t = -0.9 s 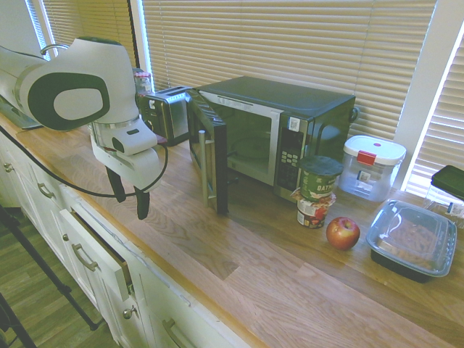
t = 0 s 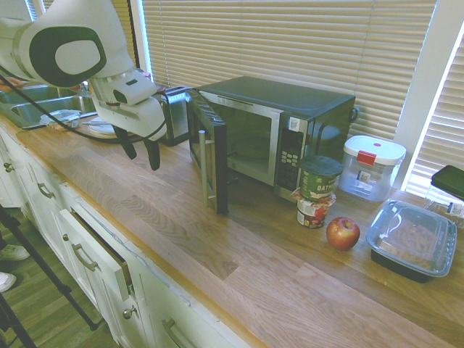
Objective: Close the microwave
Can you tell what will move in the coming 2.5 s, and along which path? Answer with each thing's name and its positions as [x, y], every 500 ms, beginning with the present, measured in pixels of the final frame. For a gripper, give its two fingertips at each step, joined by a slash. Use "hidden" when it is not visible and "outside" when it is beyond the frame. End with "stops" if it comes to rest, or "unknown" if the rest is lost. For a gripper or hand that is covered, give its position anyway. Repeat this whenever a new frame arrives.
microwave door: [205, 146] [208, 145] [217, 144] [228, 139] stops
gripper: [159, 162]/[138, 153] [195, 143]/[177, 134] [225, 139]/[208, 129] [247, 136]/[230, 126] [250, 137]/[232, 127] [216, 147]/[197, 135]

